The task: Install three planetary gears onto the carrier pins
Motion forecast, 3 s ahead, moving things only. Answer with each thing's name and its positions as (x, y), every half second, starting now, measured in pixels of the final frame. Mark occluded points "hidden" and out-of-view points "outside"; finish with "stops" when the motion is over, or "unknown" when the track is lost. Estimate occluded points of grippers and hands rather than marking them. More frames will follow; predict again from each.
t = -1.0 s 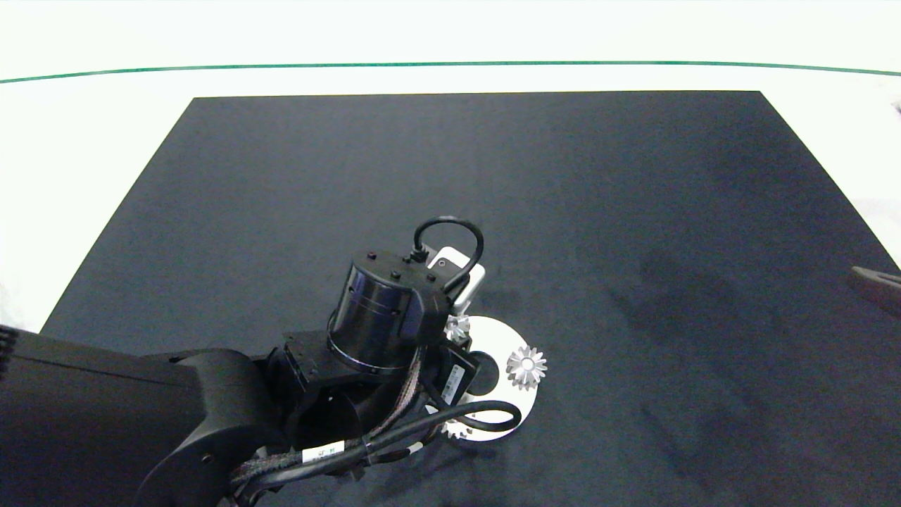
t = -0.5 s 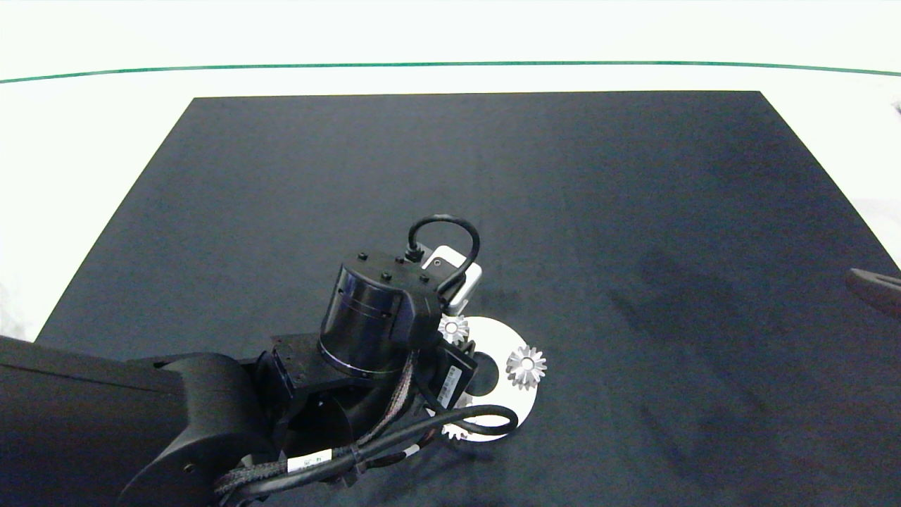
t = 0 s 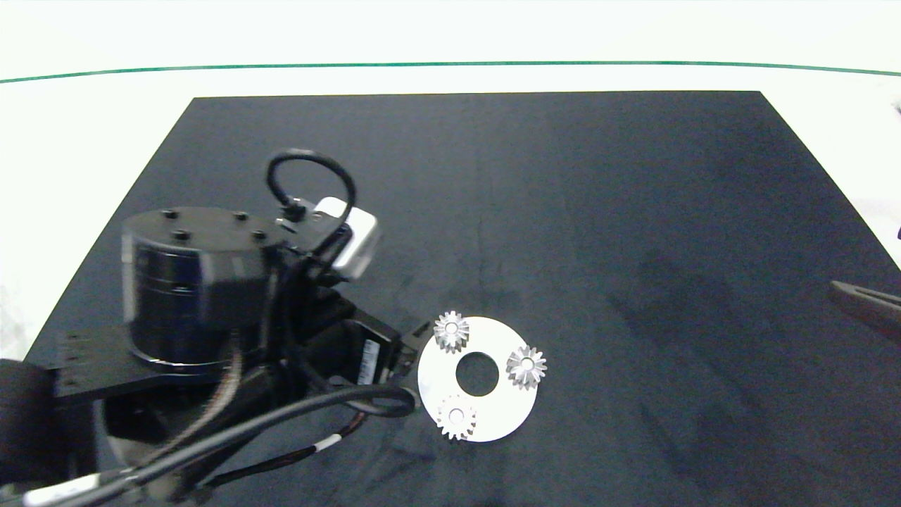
robot's left gripper: (375, 302) (156, 250) outside outside outside stops
robot's right gripper: outside (831, 318) outside outside stops

